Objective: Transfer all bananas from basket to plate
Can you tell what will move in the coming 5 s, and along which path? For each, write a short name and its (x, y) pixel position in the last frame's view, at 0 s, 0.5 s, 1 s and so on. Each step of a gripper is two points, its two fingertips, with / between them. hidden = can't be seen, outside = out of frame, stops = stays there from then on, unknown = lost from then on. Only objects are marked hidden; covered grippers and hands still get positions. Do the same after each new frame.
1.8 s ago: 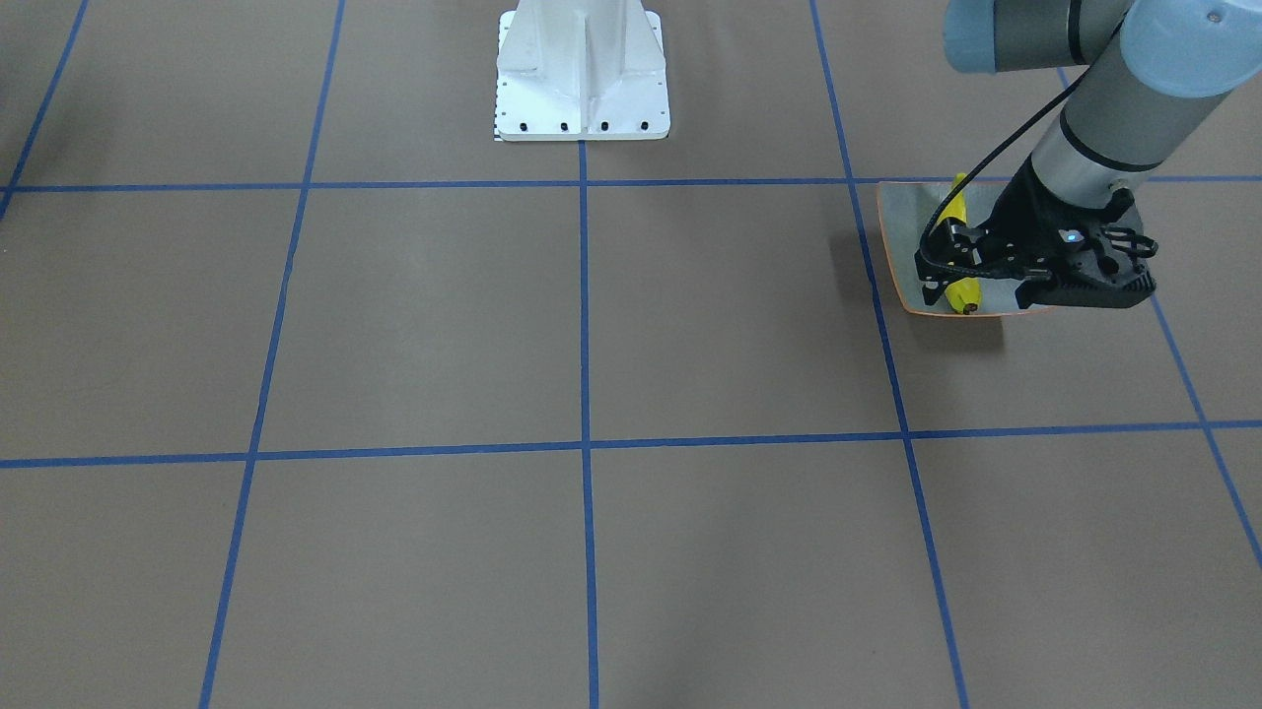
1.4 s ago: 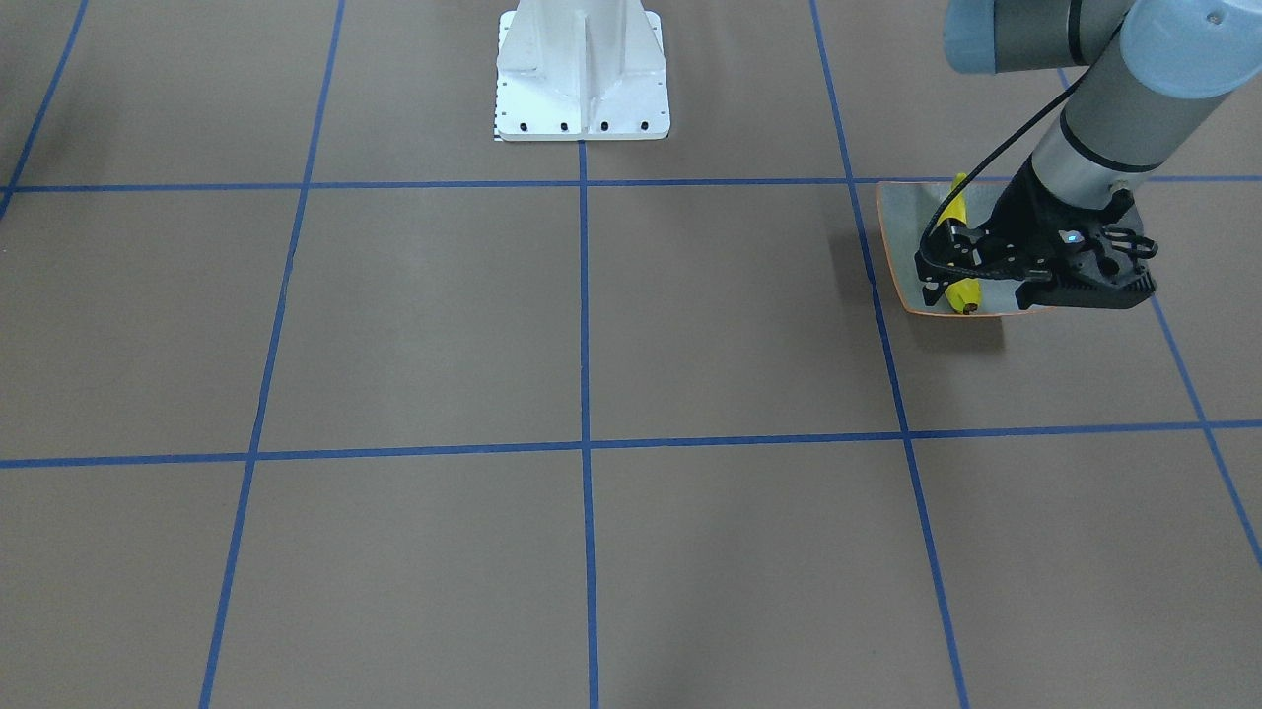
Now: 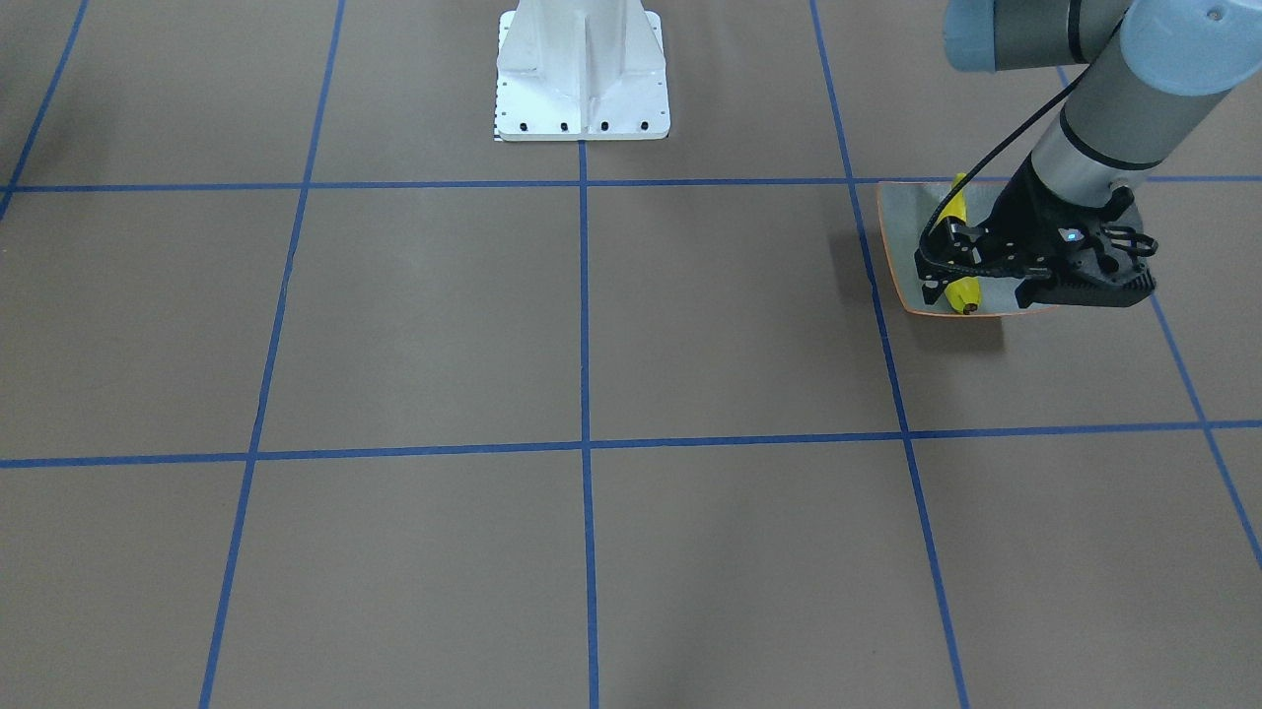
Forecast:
strongly curved yellow banana: hidden hidden hidden hidden hidden hidden hidden hidden (274, 372) (330, 362) (437, 342)
robot's left gripper: (1015, 302)/(929, 297) (1015, 302)/(929, 298) (1015, 302)/(929, 297) (1015, 302)/(930, 297) (1016, 303)/(930, 298) (1015, 303)/(930, 299) (1001, 302)/(916, 298) (952, 311)/(870, 302) (897, 335)/(822, 314) (816, 353)/(754, 322) (749, 334)/(696, 294)
robot's right gripper: outside outside outside outside outside outside outside outside (187, 341)/(149, 362) (363, 273)/(329, 289) (464, 269)/(432, 281)

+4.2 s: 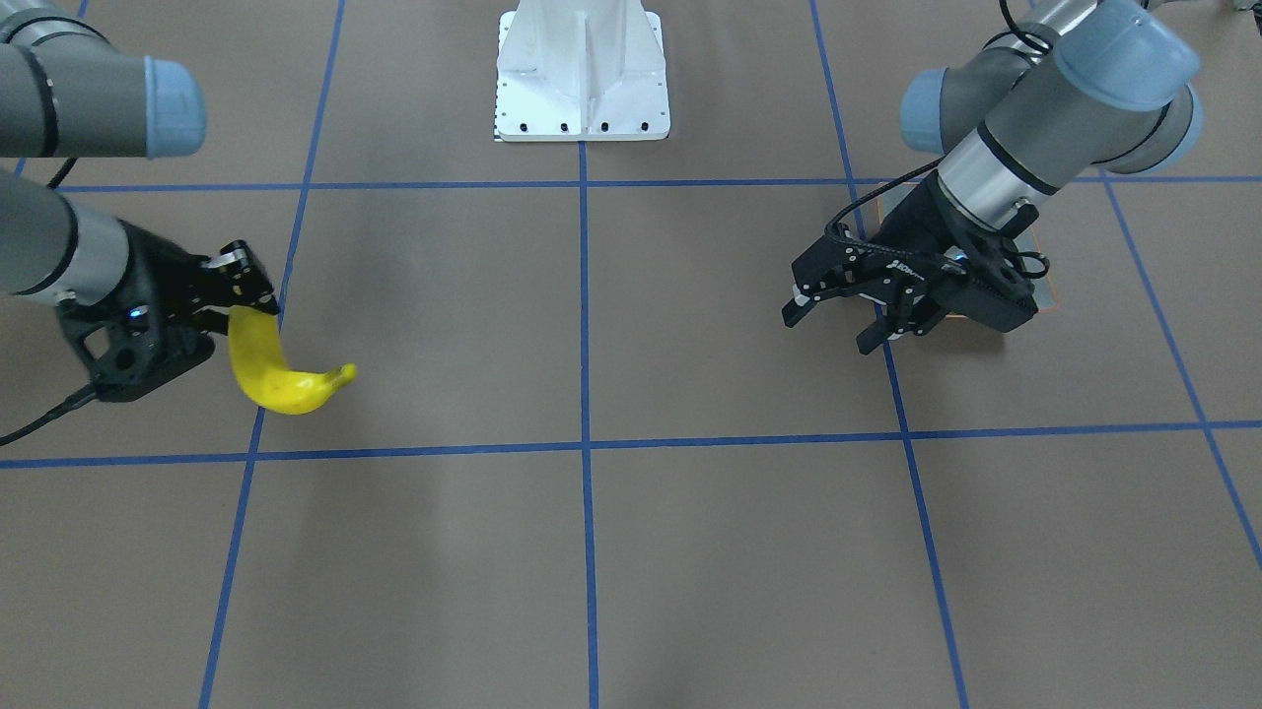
strongly curved yellow banana: (274, 372) (381, 353) (481, 334) (507, 320) (533, 306) (557, 293) (564, 286) (571, 278) stops
robot's left gripper: (857, 346)/(788, 320) (788, 351)/(730, 316) (722, 317)/(673, 274) (656, 306)/(611, 263) (636, 301)/(591, 259) (624, 314)/(578, 275) (614, 319)/(567, 281) (602, 316)/(558, 282) (587, 314)/(560, 293) stops
robot's right gripper: (277, 304)/(242, 324) (423, 264)/(389, 277) (485, 266)/(453, 277) (537, 238)/(505, 248) (553, 235)/(522, 243) (560, 228)/(528, 235) (568, 218)/(537, 226) (575, 213)/(543, 222) stops

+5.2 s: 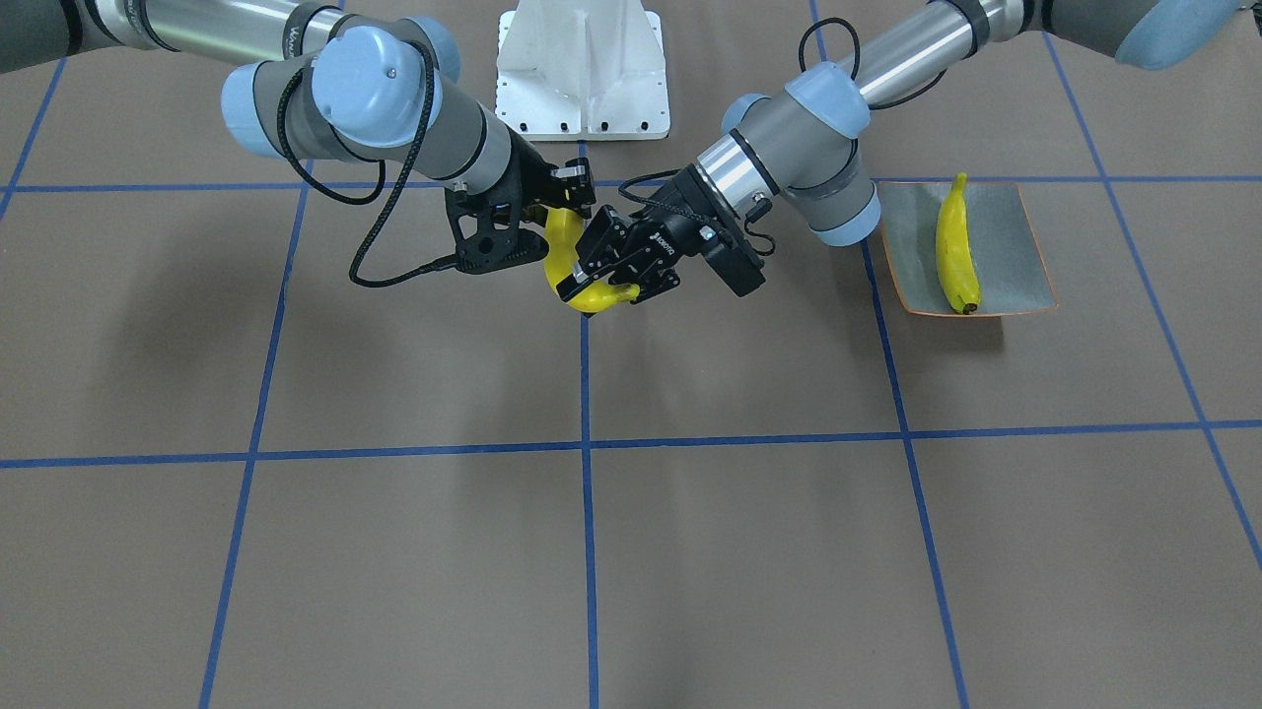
strongly curved yellow banana: (576, 274) (576, 272) (627, 276) (684, 282) (862, 268) (1041, 255) (1061, 251) (1041, 249) (1022, 248) (1005, 244) (995, 243)
robot's left gripper: (581, 311)/(561, 297) (582, 311)/(563, 297) (598, 325)/(577, 313) (700, 343)/(674, 338) (913, 315)/(882, 313) (1078, 314)/(1043, 312) (1099, 323)/(1064, 323) (1050, 314)/(1018, 312) (1037, 310)/(1007, 310) (1017, 303)/(987, 303) (1015, 303)/(985, 302)
robot's right gripper: (579, 213)/(546, 221) (591, 205)/(525, 222) (547, 231)/(477, 247) (430, 272)/(359, 280) (318, 329)/(245, 336) (275, 350)/(199, 356) (261, 355)/(185, 361) (255, 358)/(179, 362) stops

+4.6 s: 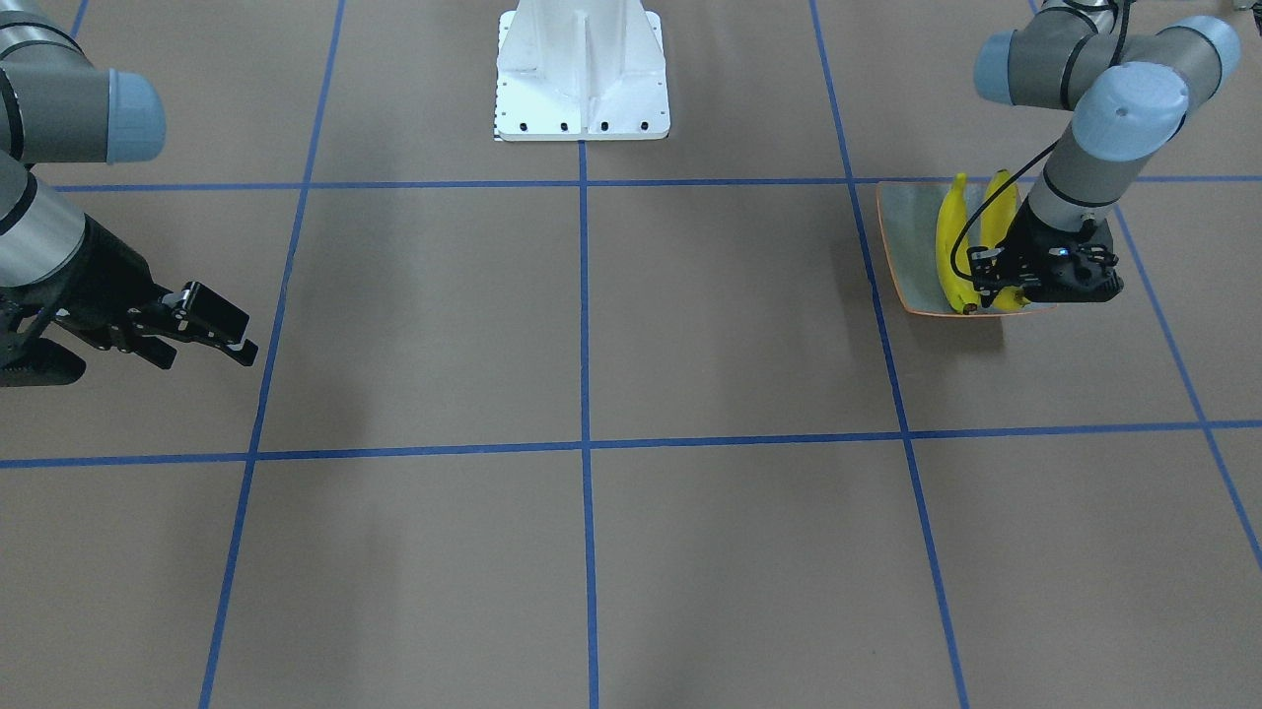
robot's left gripper: (1015, 303)/(985, 303) (1016, 303)/(985, 302) (1036, 298)/(965, 296) (1057, 311)/(982, 310) (1032, 330)/(954, 331) (997, 335)/(919, 336) (961, 333)/(883, 334) (924, 328)/(848, 328) (918, 330)/(842, 330) stops
robot's right gripper: (250, 358)/(174, 362) (250, 358)/(174, 362) (250, 358)/(174, 362) (236, 363)/(160, 366) (98, 385)/(11, 395) outside outside outside outside outside outside

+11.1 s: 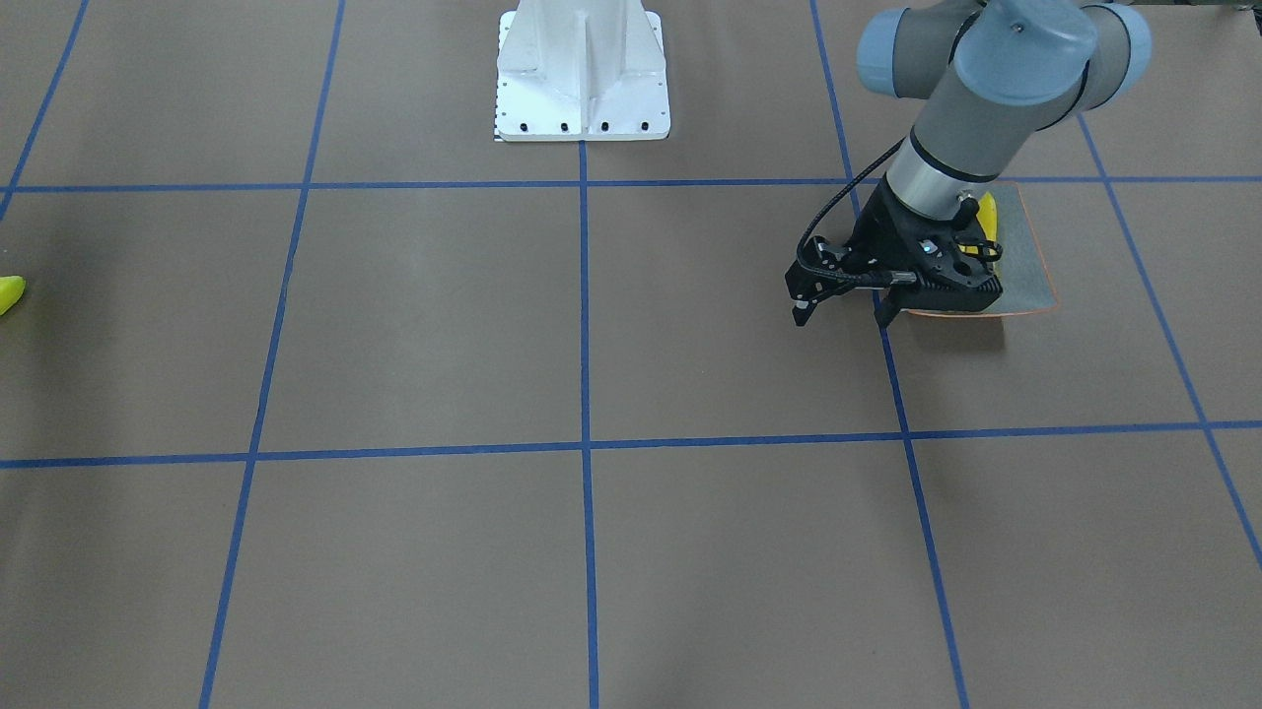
large yellow banana: hidden hidden (234, 336) (278, 321) (318, 308) (347, 298) (376, 289) (412, 275) (456, 254) (501, 234) (527, 223)
robot's left gripper: (876, 323)/(801, 320) (813, 321)/(743, 313) (728, 290)/(659, 274) (678, 277)/(610, 253) (667, 270)/(600, 244) (663, 269)/(596, 243) (657, 270)/(590, 244) (604, 236)/(537, 201) (580, 227)/(512, 188) (572, 233)/(504, 195) (566, 235)/(504, 202)
robot's right gripper: outside (68, 388)/(26, 382) (230, 374)/(192, 373) (292, 356)/(254, 358) (319, 346)/(281, 350) (342, 339)/(305, 346) (362, 334)/(325, 342) (438, 307)/(401, 317) (511, 273)/(474, 284) (535, 256)/(498, 267) (538, 252)/(501, 263)

